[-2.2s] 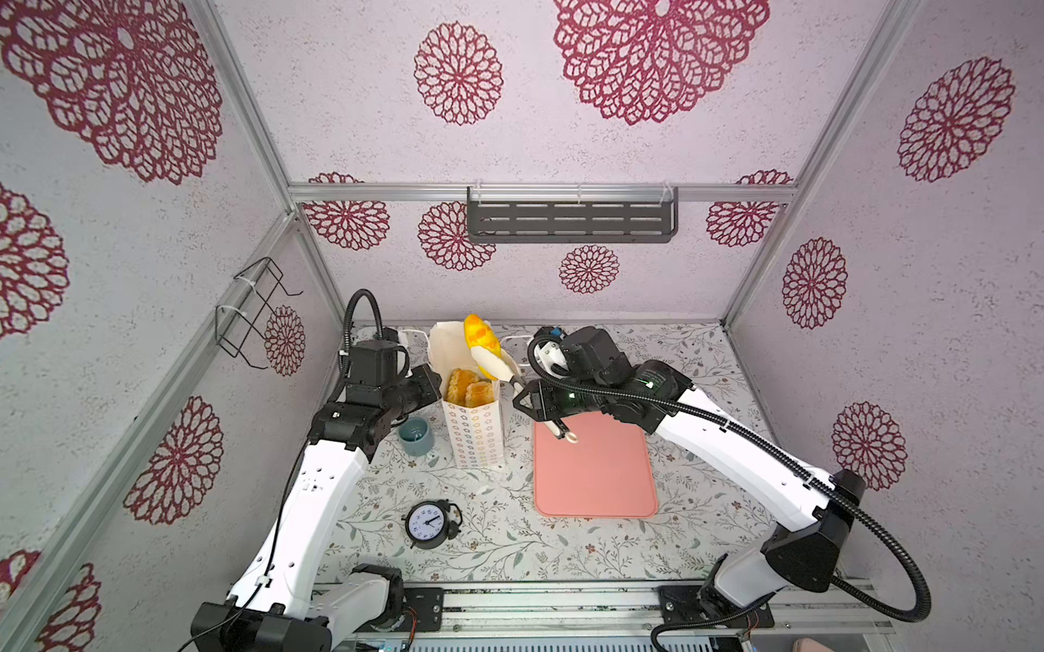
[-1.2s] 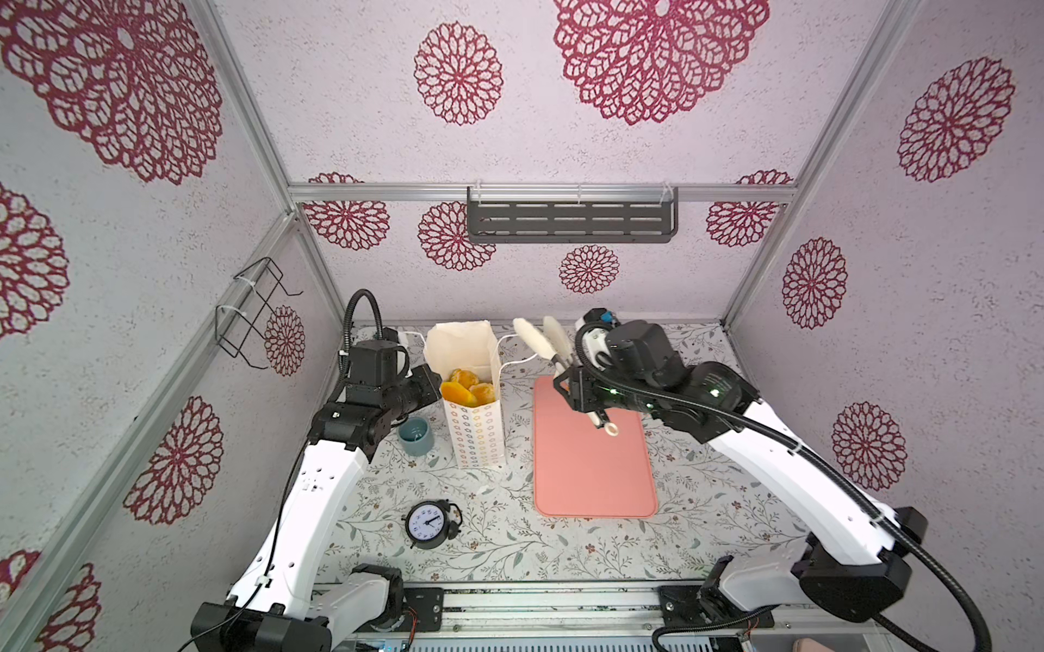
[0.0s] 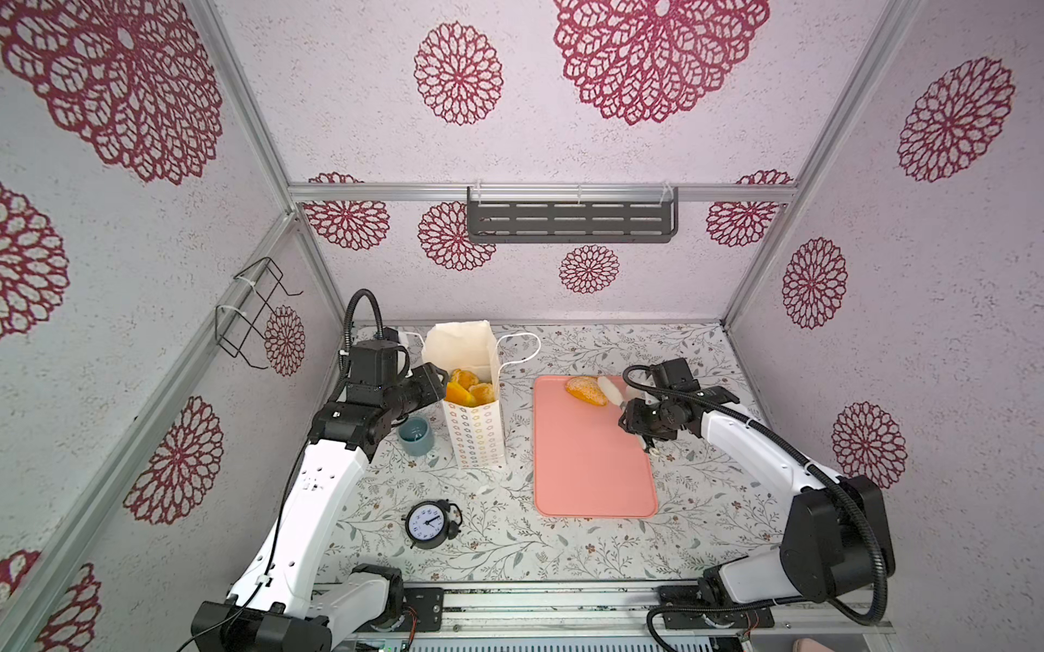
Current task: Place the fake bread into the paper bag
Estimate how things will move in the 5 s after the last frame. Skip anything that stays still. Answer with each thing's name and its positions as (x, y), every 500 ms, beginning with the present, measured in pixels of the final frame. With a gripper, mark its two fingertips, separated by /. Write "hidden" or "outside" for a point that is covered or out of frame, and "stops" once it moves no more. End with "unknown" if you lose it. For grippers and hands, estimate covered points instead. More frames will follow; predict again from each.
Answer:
oval bread roll: (586, 390) (585, 390) (584, 390) (583, 391) (582, 391) (582, 391) (582, 390) (583, 387) (588, 367) (551, 346) (481, 344)
white-tipped metal tongs: (626, 412) (617, 409) (612, 408) (604, 407) (608, 414) (614, 427) (604, 414) (603, 409) (610, 396) (581, 385) (518, 384)
robot's right gripper: (620, 423)/(638, 428) (609, 409)/(626, 415) (604, 412)/(620, 418) (596, 419)/(611, 425) (604, 426)/(623, 430) (609, 448)/(631, 447) (601, 428)/(622, 427) (600, 419)/(617, 418) (608, 414)/(621, 413) (576, 370)/(590, 369) (499, 396)/(514, 391)

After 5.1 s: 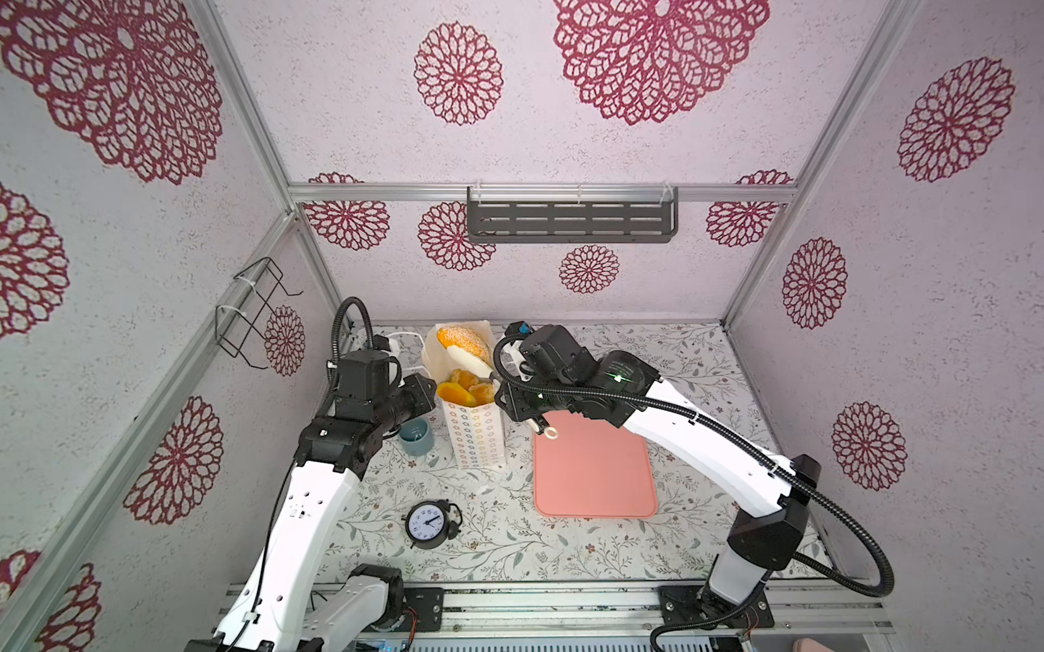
oval bread roll: (462, 344) (458, 386) (458, 386) hidden hidden hidden (455, 386) stops
white-tipped metal tongs: (501, 383) (511, 377) (601, 360) (706, 432) (699, 433) (704, 438) (706, 443) (706, 443) (706, 443) hidden hidden
robot's left gripper: (426, 388)/(434, 385) (412, 394)/(430, 386) (440, 374)/(466, 371) (522, 384)/(548, 388) (541, 369)/(568, 372) (439, 340)/(488, 336) (347, 389)/(399, 372) (324, 439)/(366, 412) (335, 434)/(374, 412) (346, 425)/(384, 407) (344, 412)/(383, 395)
robot's right gripper: (497, 399)/(514, 394) (496, 393)/(517, 386) (619, 368)/(640, 369) (698, 446)/(717, 455) (690, 448)/(716, 460) (693, 434)/(731, 454) (716, 390)/(757, 412) (717, 390)/(757, 412) (697, 416)/(739, 430) (682, 421)/(724, 431) (682, 411)/(724, 420)

